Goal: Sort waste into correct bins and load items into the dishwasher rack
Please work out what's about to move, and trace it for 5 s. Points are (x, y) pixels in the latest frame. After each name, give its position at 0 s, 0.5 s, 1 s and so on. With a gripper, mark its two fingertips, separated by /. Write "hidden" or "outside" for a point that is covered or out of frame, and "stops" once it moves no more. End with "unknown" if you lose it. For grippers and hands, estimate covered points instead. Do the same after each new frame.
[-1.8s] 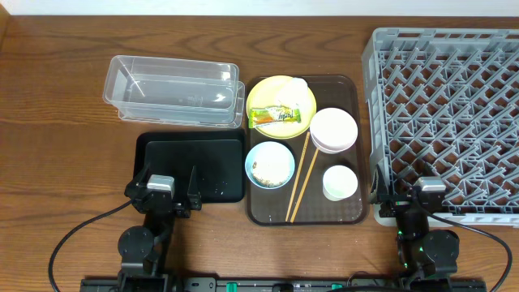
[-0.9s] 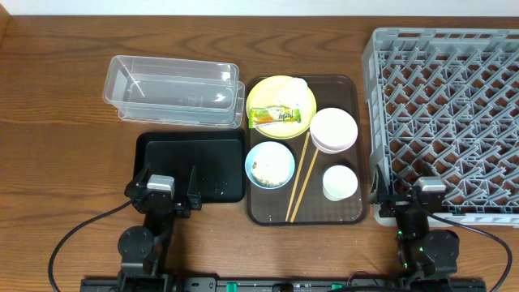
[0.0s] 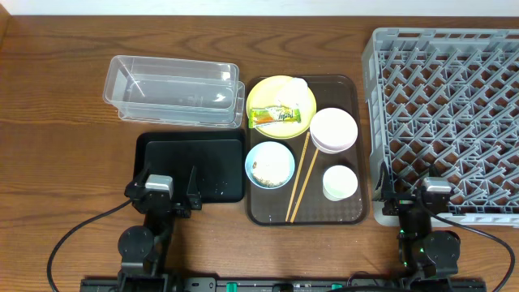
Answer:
green and orange snack wrapper: (275, 116) (275, 116) (275, 116) (275, 116) (275, 116) (275, 116) hidden hidden hidden hidden (193, 94)
robot's left gripper: (151, 164)/(193, 169) (152, 152)/(194, 155) (159, 127)/(200, 127) (202, 79)/(241, 97) (262, 85)/(290, 110) (271, 109)/(290, 127) (281, 119)/(281, 120) (249, 82)/(250, 82) (200, 72)/(221, 73) (242, 76)/(255, 79) (194, 69)/(201, 69)
robot's right gripper: (385, 164)/(429, 165) (390, 153)/(437, 156) (382, 140)/(428, 141) stops

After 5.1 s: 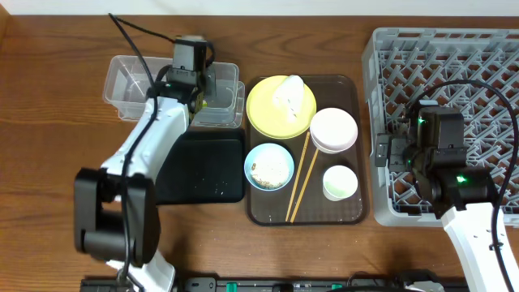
crumpled white napkin: (289, 95) (289, 95) (289, 95) (289, 95) (290, 95) hidden hidden (170, 100) stops
robot's left gripper: (192, 73)/(200, 73) (191, 69)/(205, 69) (261, 70)/(285, 78) (284, 89)/(305, 98) (292, 101)/(293, 101) (252, 72)/(253, 72) (171, 76)/(180, 69) (184, 76)/(203, 68) (262, 129)/(283, 135) (290, 159)/(307, 164) (293, 166)/(302, 169)

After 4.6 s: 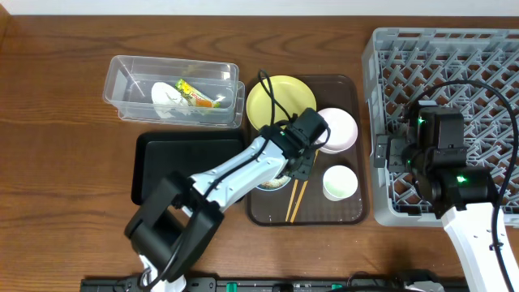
light blue bowl: (269, 166) (269, 165) (269, 163) (253, 160) (216, 159) (202, 162) (211, 161) (214, 158) (210, 157) (206, 155) (204, 151)
rice food scraps: (269, 171) hidden hidden hidden (211, 163) (187, 173) (192, 178) (198, 178) stops
robot's left gripper: (291, 162)/(306, 167) (294, 167)/(301, 169) (295, 168)/(295, 168) (286, 155)/(287, 156) (234, 148)/(235, 148) (207, 148)/(207, 148) (210, 143)/(210, 143) (210, 137)/(210, 136) (199, 134)/(199, 134) (199, 133)/(198, 132) (196, 128)/(196, 126)

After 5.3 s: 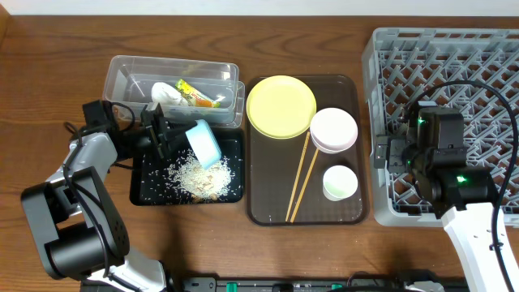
light blue bowl: (203, 144) (232, 134) (255, 124) (254, 113) (247, 84) (264, 96) (278, 106) stops
white cup: (340, 182) (340, 182) (340, 182) (340, 182) (340, 182) (340, 182) (340, 182) (340, 182) (340, 182) (333, 185) (308, 150)
robot's left gripper: (195, 125)/(195, 124) (207, 125)/(207, 124) (269, 110)/(270, 110) (274, 103)/(274, 103) (277, 90)/(278, 90) (291, 104)/(291, 104) (296, 114)/(303, 118) (289, 118)/(308, 128) (319, 158)/(333, 164) (326, 182)/(331, 184) (300, 159)/(301, 159)
robot's right gripper: (380, 142)/(425, 143) (380, 142)/(425, 143) (380, 142)/(425, 142) (380, 142)/(425, 142) (380, 142)/(425, 142) (380, 142)/(425, 142) (380, 142)/(425, 142) (380, 142)/(425, 142) (380, 142)/(425, 142) (380, 142)/(425, 142) (380, 130)/(425, 132)

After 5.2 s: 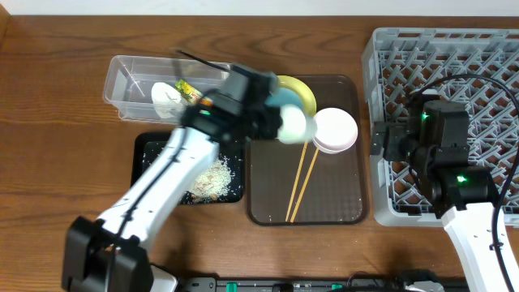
white cup: (294, 125) (303, 123) (311, 121) (311, 121) (323, 119) (383, 113) (447, 134) (460, 163) (452, 173) (452, 172) hidden
robot's left gripper: (283, 121)/(284, 121) (295, 117)/(296, 117) (300, 124)/(301, 124) (300, 125)/(301, 125) (293, 123)/(298, 120) (241, 123)/(252, 122) (214, 114)/(227, 114) (213, 114)/(226, 114) (213, 114)/(226, 114) (181, 135)/(196, 131) (176, 135)/(193, 130)
robot's right gripper: (373, 126)/(417, 127) (319, 147)/(343, 128) (311, 146)/(320, 119) (312, 140)/(317, 117) (314, 132)/(322, 114) (368, 122)/(388, 117) (446, 139)/(472, 148) (456, 165)/(479, 178) (438, 159)/(472, 180) (406, 98)/(435, 105) (348, 108)/(373, 109)

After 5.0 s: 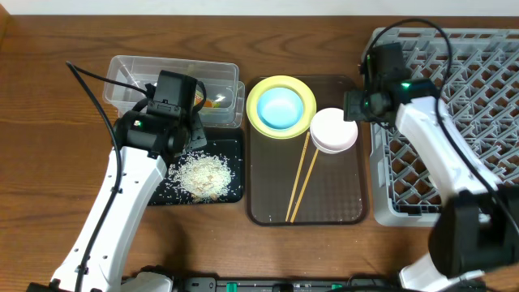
light blue bowl: (280, 108) (280, 108) (280, 108) (280, 108) (280, 108) (280, 108) (280, 108) (280, 108) (281, 109) (347, 69) (439, 34)
pale pink bowl: (333, 131) (335, 131) (358, 82) (398, 40) (424, 46) (417, 55) hidden (395, 73) stops
robot's right gripper: (348, 108)/(373, 109) (353, 129)/(357, 129) (378, 88)/(378, 88) (443, 22)/(443, 22) (454, 34)/(454, 34) (432, 54)/(432, 54) (387, 77)/(410, 74) (314, 91)/(333, 88) (299, 109)/(303, 109) (354, 58)/(354, 58) (480, 25)/(480, 25)

